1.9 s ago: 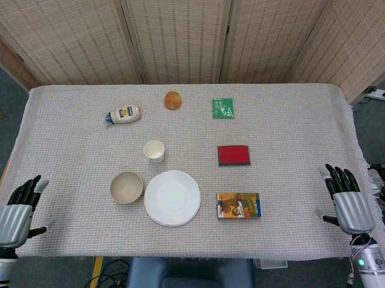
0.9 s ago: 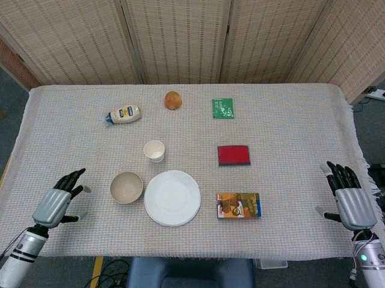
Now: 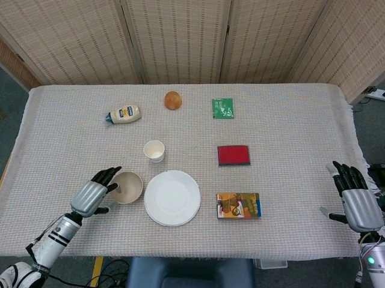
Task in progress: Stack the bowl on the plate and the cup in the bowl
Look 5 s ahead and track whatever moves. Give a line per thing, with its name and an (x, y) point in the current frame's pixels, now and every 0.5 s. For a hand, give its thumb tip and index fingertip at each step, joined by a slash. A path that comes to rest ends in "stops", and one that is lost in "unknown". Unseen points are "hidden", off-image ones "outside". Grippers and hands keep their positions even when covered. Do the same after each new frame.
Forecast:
beige bowl: (126, 187) (126, 187) (126, 187) (126, 187) (123, 187) (135, 190) (153, 189) (164, 189) (171, 192) (171, 196) (167, 196)
left robot hand: (115, 203)/(120, 192) (113, 203)/(117, 191) (117, 204)/(120, 194) (119, 204)/(122, 197) (119, 204)/(122, 198) (129, 208)/(131, 202) (146, 206)/(148, 201) (156, 206)/(158, 201) (164, 208)/(166, 202) (163, 213)/(165, 207) (161, 213)/(162, 207)
right robot hand: (320, 208)/(327, 164) (319, 208)/(325, 164) (321, 208)/(328, 164) (321, 207)/(328, 164) (321, 207)/(328, 164) (320, 207)/(327, 164) (323, 205)/(331, 161) (342, 202)/(362, 157) outside outside outside

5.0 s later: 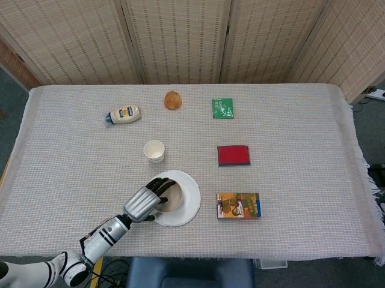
left robot hand: (161, 213)/(162, 207) (162, 213)/(164, 207) (161, 213)/(168, 200) (142, 209)/(153, 185) (128, 186)/(139, 159) (138, 173)/(149, 148) (148, 165)/(161, 143) (150, 160)/(166, 142) (150, 161)/(166, 145) (149, 159)/(164, 145) (149, 162)/(163, 147)

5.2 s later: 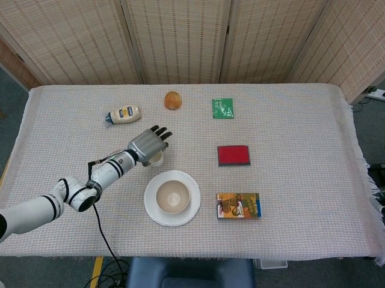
white paper cup: (153, 155) (154, 155) hidden (170, 180) (174, 189) (172, 195) (171, 195) (170, 195) (168, 195) (169, 196) (171, 196)
left robot hand: (149, 164)/(164, 149) (150, 168)/(165, 151) (153, 177)/(167, 160) (165, 190)/(180, 173) (168, 199)/(184, 182) (168, 205)/(183, 188) (166, 206)/(181, 188) (164, 205)/(179, 188) (163, 205)/(177, 187) (164, 207)/(178, 189) (167, 208)/(183, 190)
right robot hand: (370, 198)/(384, 156) (368, 192)/(384, 151) (372, 190)/(384, 150) (375, 191)/(384, 150) (377, 190)/(384, 150) (378, 190)/(384, 150) (380, 191)/(384, 151) outside outside outside outside

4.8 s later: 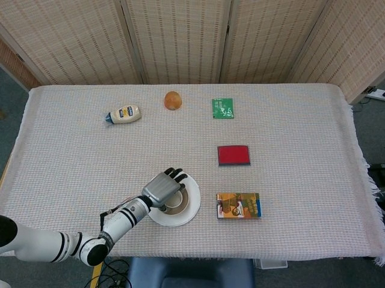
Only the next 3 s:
left robot hand: (167, 208)/(182, 191) (168, 208)/(185, 188) (168, 209)/(189, 185) (141, 182)/(152, 154) (85, 181)/(84, 151) (60, 193)/(54, 162) (51, 205)/(41, 167)
right robot hand: outside outside outside outside outside (361, 194)/(382, 153) (351, 193)/(372, 152)

